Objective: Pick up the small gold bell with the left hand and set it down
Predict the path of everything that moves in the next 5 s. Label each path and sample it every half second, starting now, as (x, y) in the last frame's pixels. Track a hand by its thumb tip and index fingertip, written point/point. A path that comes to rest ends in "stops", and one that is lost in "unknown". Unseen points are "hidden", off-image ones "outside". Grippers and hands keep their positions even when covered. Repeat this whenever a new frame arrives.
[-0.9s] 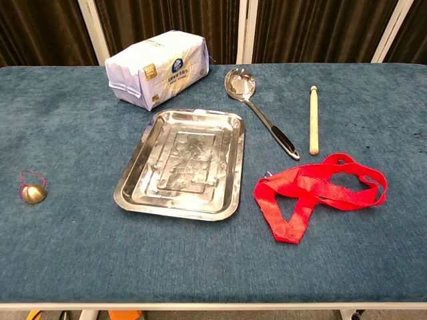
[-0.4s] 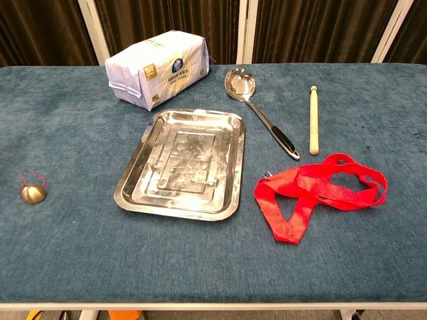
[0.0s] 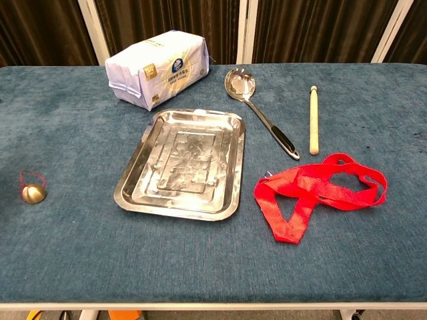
small gold bell: (33, 193) (33, 193) (33, 193) (33, 193) (33, 193) (34, 193) (31, 185) (12, 142) (0, 114) (7, 123) (24, 135)
left robot hand: outside (8, 209)/(39, 149) (23, 198)/(40, 170) (22, 196)/(30, 178) (27, 191)/(31, 178) (29, 190)/(29, 181) (29, 189)/(27, 184) outside outside (1, 121)/(0, 117) (16, 129)/(12, 124)

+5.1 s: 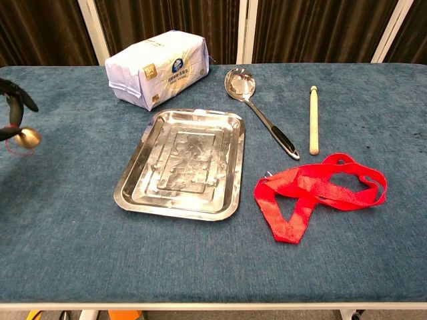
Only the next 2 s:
small gold bell: (28, 137) (41, 126) (58, 145) (62, 149) (62, 149)
left robot hand: (20, 131)/(15, 126) (37, 121)/(33, 118) (55, 140)/(51, 137) (57, 142)/(67, 112) outside

